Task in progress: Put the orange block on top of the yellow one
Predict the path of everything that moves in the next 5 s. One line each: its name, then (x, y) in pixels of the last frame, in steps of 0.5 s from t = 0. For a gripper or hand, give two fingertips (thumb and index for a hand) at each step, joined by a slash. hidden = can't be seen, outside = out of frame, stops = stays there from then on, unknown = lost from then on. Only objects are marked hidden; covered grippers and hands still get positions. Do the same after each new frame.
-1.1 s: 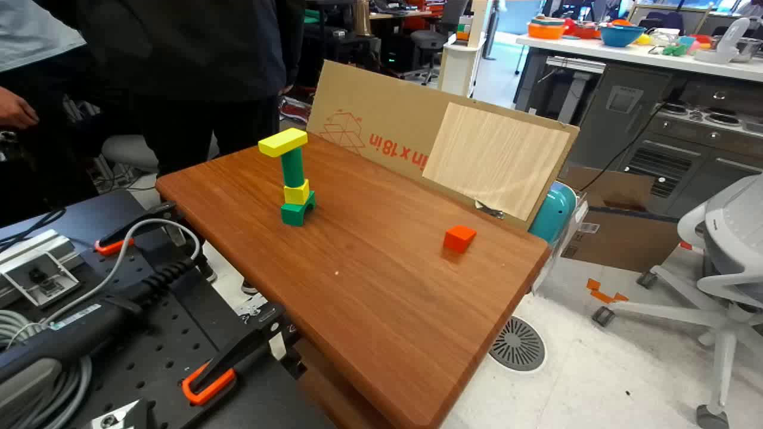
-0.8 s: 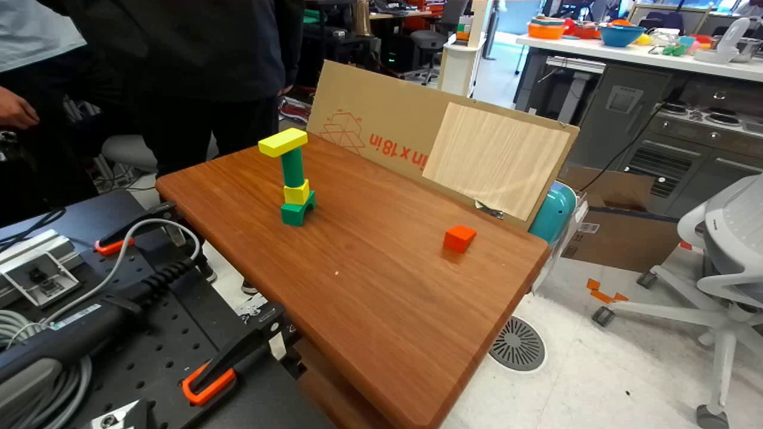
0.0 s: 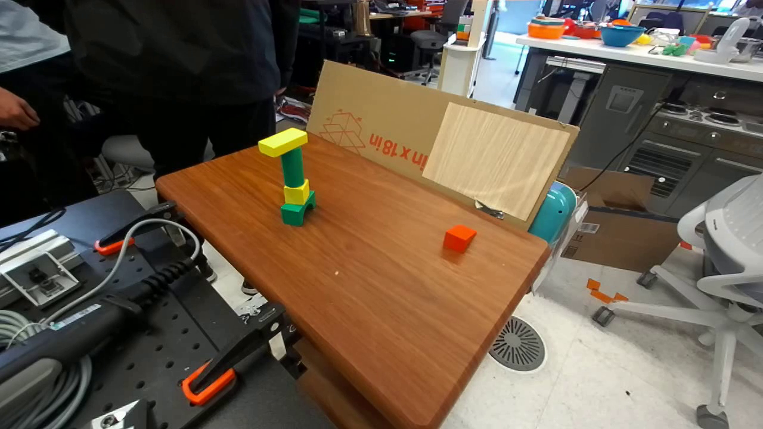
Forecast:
orange block: (459, 238) (459, 238) (459, 238) (459, 238) (459, 238) (459, 238) (459, 238) (458, 238) (447, 214) (421, 154) (396, 94)
human hand on the left: (38, 118)/(33, 124) (38, 118)/(33, 124) (38, 118)/(33, 124) (38, 118)/(33, 124) (39, 118)/(34, 124) (40, 118)/(35, 124) (43, 117)/(38, 123) (37, 112)/(31, 120) (25, 111)/(18, 118) (24, 118)/(17, 124) (23, 125)/(17, 131)
gripper: outside (338, 38)/outside (466, 176)/(365, 144) (506, 213)/(428, 186) (509, 212)/(445, 190) (488, 236)/(431, 213) (484, 243)/(430, 219) (469, 259)/(425, 238) (466, 247)/(446, 239) (486, 183)/(462, 178) (431, 98)/(404, 94)

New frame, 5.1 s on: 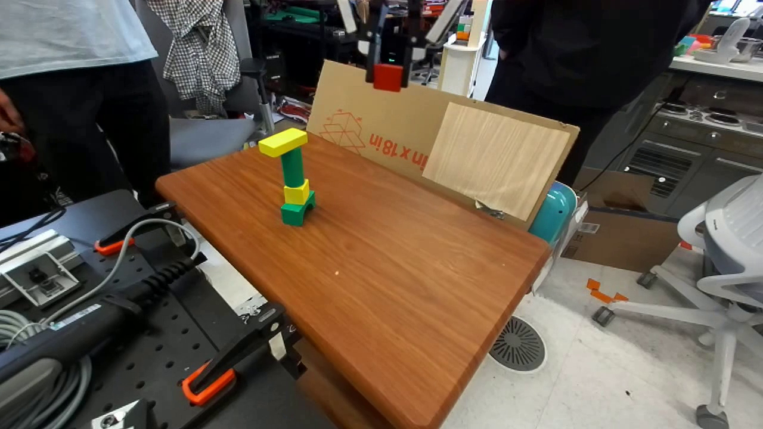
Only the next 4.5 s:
orange block: (389, 77) (344, 79) (298, 80) (271, 86) (279, 102) (287, 118) (285, 123) (281, 128) (284, 132) (286, 132)
human hand on the left: (23, 126)/(17, 132) (74, 131)/(67, 139) (125, 136)/(117, 147) (159, 137)/(151, 148) (161, 128)/(154, 139) (162, 120)/(156, 130) (166, 98)/(174, 106) outside outside outside
gripper: (402, 87)/(373, 83) (315, 73)/(284, 69) (298, 79)/(269, 75) (284, 96)/(256, 93) (297, 124)/(271, 122) (302, 126)/(278, 125) (301, 127)/(276, 126) (295, 133)/(271, 132) (299, 133)/(265, 131) (321, 116)/(254, 114)

